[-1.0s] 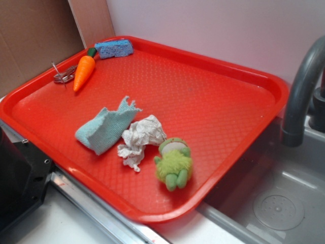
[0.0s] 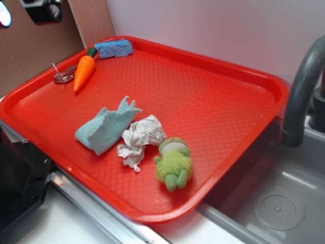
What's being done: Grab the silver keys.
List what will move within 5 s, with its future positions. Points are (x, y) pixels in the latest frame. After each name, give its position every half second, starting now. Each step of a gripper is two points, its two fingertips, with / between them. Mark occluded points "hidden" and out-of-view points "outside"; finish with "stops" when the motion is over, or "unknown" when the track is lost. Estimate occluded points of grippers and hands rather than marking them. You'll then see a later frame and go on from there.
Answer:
orange toy carrot: (84, 69) (84, 69) (84, 69) (84, 69) (84, 69) (84, 69) (84, 69) (86, 66) (89, 59) stops
blue sponge: (114, 49) (114, 49) (114, 49) (114, 49) (114, 49) (114, 49) (114, 49) (118, 48) (123, 46) stops
robot's right gripper: (11, 25)/(51, 22) (14, 62)/(52, 52) (20, 72)/(55, 63) (20, 72)/(55, 63) (29, 72)/(64, 61) (43, 73)/(78, 62) (45, 77)/(79, 67) (40, 81)/(74, 72) (44, 81)/(66, 76) (50, 82)/(59, 80) (50, 83)/(59, 81)

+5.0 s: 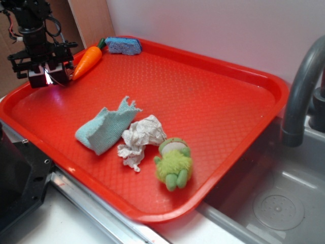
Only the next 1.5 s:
silver keys: (61, 77) (58, 71) (68, 33) (65, 6)
orange toy carrot: (89, 59) (84, 59) (81, 58) (81, 58)
robot's right gripper: (50, 83)/(59, 81) (51, 55)/(61, 54) outside outside

